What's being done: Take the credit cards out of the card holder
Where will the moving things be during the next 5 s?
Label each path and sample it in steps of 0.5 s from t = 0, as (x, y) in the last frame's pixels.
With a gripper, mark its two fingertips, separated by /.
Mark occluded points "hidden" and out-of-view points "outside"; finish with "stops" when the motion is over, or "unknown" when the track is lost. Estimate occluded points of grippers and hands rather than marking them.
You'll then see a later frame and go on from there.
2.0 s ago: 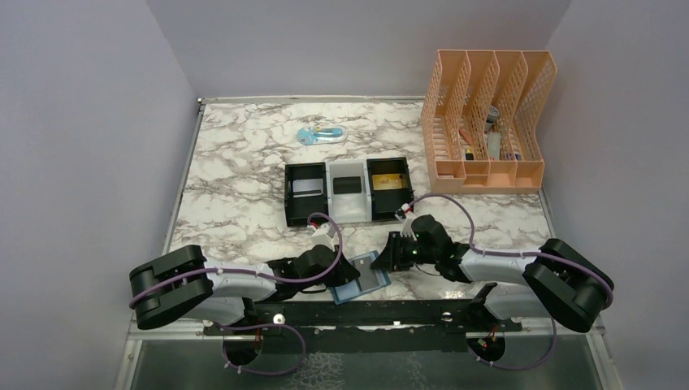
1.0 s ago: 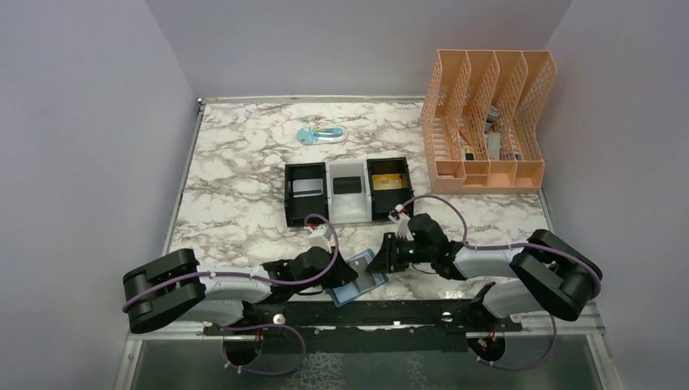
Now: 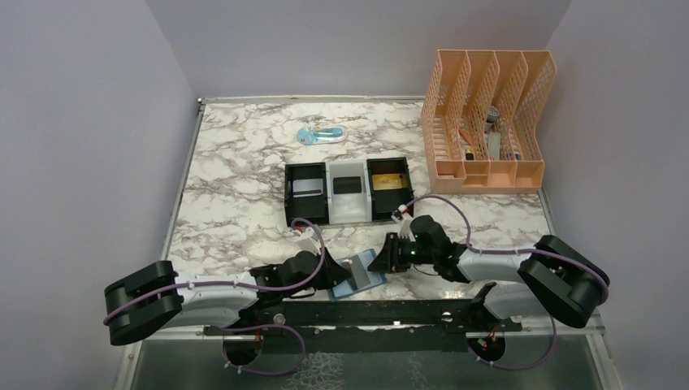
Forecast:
black credit card: (358, 273) (357, 273) (356, 273) (354, 274) (354, 273) (354, 273) (353, 273) (350, 271) (343, 268) (349, 267) (355, 265)

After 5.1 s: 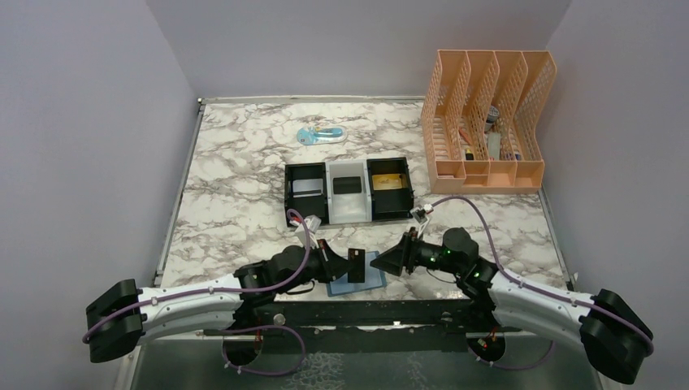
black credit card: (356, 265) (357, 265) (358, 266) (358, 266) (360, 265) (362, 264) (363, 264) (364, 263) (366, 262) stops

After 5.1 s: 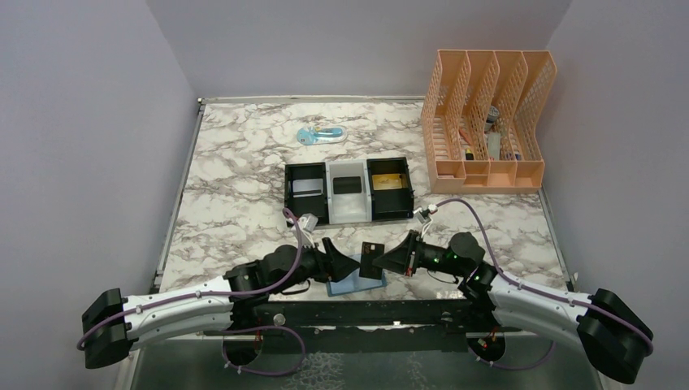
black credit card: (371, 261) (376, 258) (381, 251) (389, 226) (391, 203) (369, 192) (358, 186) hidden hidden hidden hidden
robot's left gripper: (343, 261)/(359, 263) (339, 260)/(359, 263) (321, 253)/(349, 257) (303, 237)/(330, 235) (272, 214)/(298, 204) (250, 207)/(280, 199) (244, 208)/(275, 199) stops
robot's right gripper: (373, 261)/(373, 261) (376, 258)/(376, 258) (381, 255)/(381, 255) (385, 243)/(386, 242) (392, 207)/(393, 207) (368, 193)/(369, 192) (360, 189)/(361, 188) (354, 184)/(355, 183) (351, 178)/(352, 177) (350, 182)/(351, 179) (349, 185)/(351, 180)

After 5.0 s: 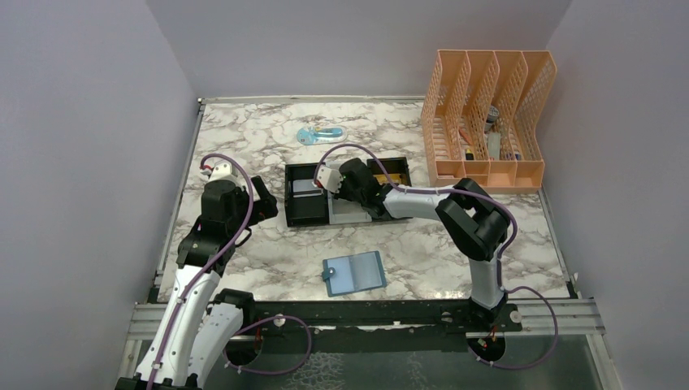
robot's left gripper: (243, 207)/(273, 198) (243, 207)/(273, 198) (243, 207)/(274, 198) (243, 207)/(274, 198) (273, 213)/(297, 204) (314, 232)/(335, 230) (318, 235)/(340, 235) (319, 237)/(341, 237) (320, 238)/(341, 239) (321, 243)/(342, 244) (330, 257)/(345, 259)
robot's right gripper: (349, 185)/(351, 180) (349, 188)/(351, 182) (348, 187)/(351, 180) (371, 206)/(378, 199) (397, 218)/(407, 214) (385, 229)/(395, 226) (384, 231)/(394, 228) (384, 234)/(394, 231) (381, 238)/(390, 234) (373, 249)/(380, 245) (370, 256)/(376, 253)

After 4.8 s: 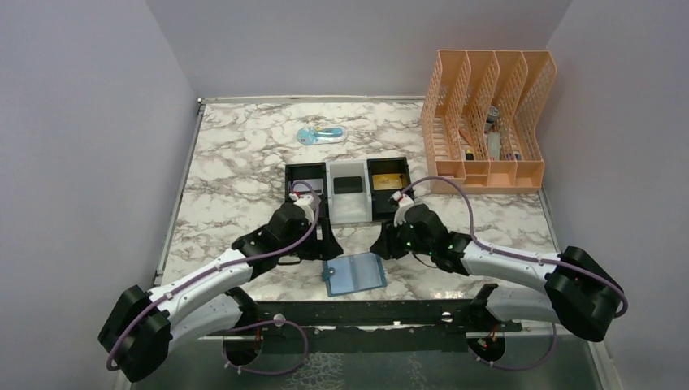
robot's left gripper: (324, 249)/(342, 250) (331, 263)/(348, 266) (321, 271)/(339, 274) (323, 272)/(336, 274) (326, 272)/(335, 273) stops
robot's right gripper: (371, 249)/(377, 246) (373, 261)/(379, 259) (372, 263)/(377, 261) (371, 265)/(375, 264) (371, 262)/(373, 261) (370, 263)/(373, 262) (375, 261)/(381, 259) (373, 262)/(379, 260) stops

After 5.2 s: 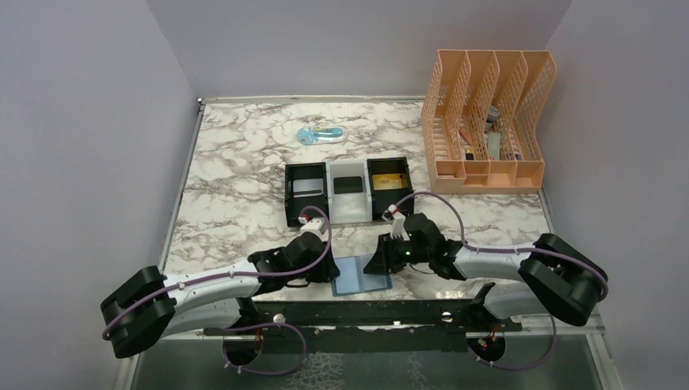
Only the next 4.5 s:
robot's left gripper: (331, 271)/(339, 272) (332, 271)/(339, 271) (332, 271)/(339, 272) (332, 271)/(339, 272) (332, 270)/(339, 271) (335, 270)/(341, 270) (329, 269)/(338, 269) (317, 267)/(333, 267) (320, 272)/(338, 274) (326, 273)/(336, 275)
robot's right gripper: (364, 270)/(368, 268) (369, 260)/(374, 258) (375, 266)/(382, 264) (375, 265)/(381, 264) (366, 263)/(371, 262) (359, 265)/(363, 264) (341, 266)/(345, 264) (352, 251)/(358, 248) (377, 270)/(385, 268) (377, 273)/(383, 271)

